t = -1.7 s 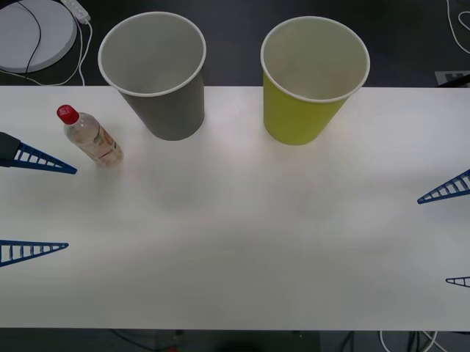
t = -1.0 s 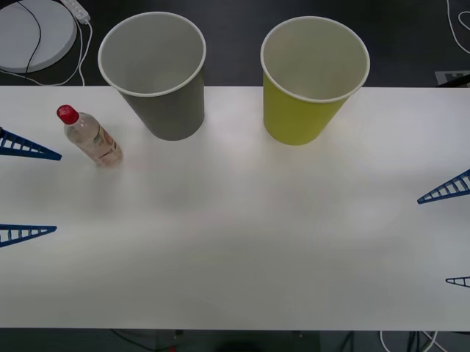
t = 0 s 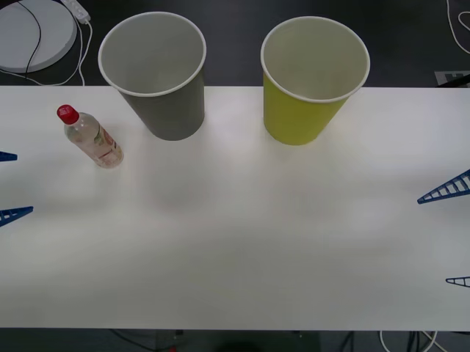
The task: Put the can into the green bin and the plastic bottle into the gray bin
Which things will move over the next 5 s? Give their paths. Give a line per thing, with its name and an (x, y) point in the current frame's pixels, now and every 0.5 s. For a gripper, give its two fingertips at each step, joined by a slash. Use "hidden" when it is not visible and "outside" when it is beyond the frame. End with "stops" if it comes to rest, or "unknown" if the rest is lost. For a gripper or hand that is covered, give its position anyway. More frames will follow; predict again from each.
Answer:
robot's left gripper: (31, 208)/(18, 160) (33, 201)/(9, 162) (41, 189)/(9, 155) (65, 181)/(30, 151) (74, 174)/(38, 147) (87, 165)/(52, 140) (98, 155)/(63, 130) (112, 147)/(77, 124) (118, 141)/(82, 118) (121, 140)/(86, 118) (108, 132)/(98, 127)

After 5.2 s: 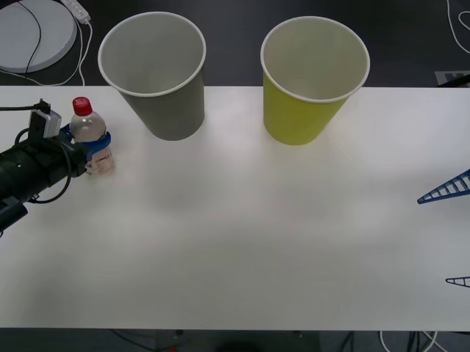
clear plastic bottle with red cap: (93, 139) (97, 143) (81, 141) (63, 140) (46, 138) (31, 124) (16, 111) (5, 98) (15, 80) (23, 58) (42, 38)
robot's left gripper: (107, 132)/(99, 127) (112, 135)/(104, 129) (100, 139)/(92, 133) (84, 132)/(76, 126) (64, 129)/(56, 122) (44, 121)/(37, 113) (32, 111)/(26, 102) (25, 97)/(19, 87) (43, 83)/(38, 74) (53, 59)/(48, 50) (71, 32)/(67, 23)

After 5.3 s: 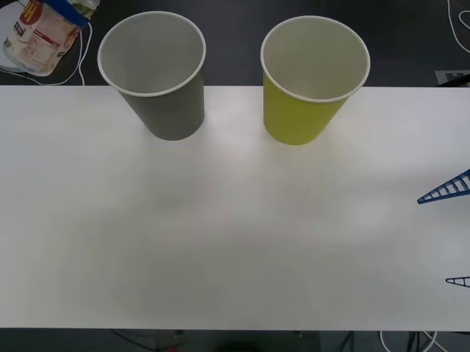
clear plastic bottle with red cap: (52, 28) (75, 22) (98, 15) (120, 11) (130, 39) (140, 66) (147, 82) stops
robot's left gripper: (89, 20)/(85, 11) (125, 7)/outside outside outside (170, 7)/outside (170, 7)/outside (162, 25)/outside (132, 54)/(121, 13) (113, 87)/(104, 43) (107, 96)/(98, 52) (101, 109)/(94, 66)

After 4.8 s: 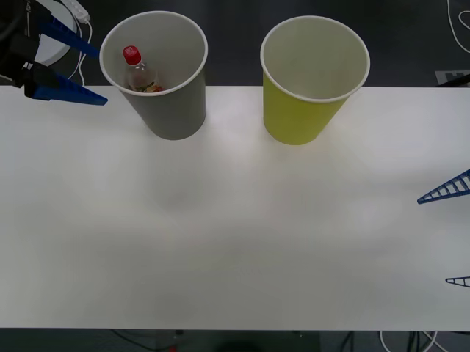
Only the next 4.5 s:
robot's left gripper: (104, 102)/(96, 58) (102, 124)/(97, 80) (99, 155)/(98, 108) (94, 182)/(95, 132) (83, 204)/(89, 152) (98, 211)/(102, 158) (110, 213)/(109, 160) (113, 216)/(107, 161) (105, 227)/(102, 168) (95, 237)/(97, 175)

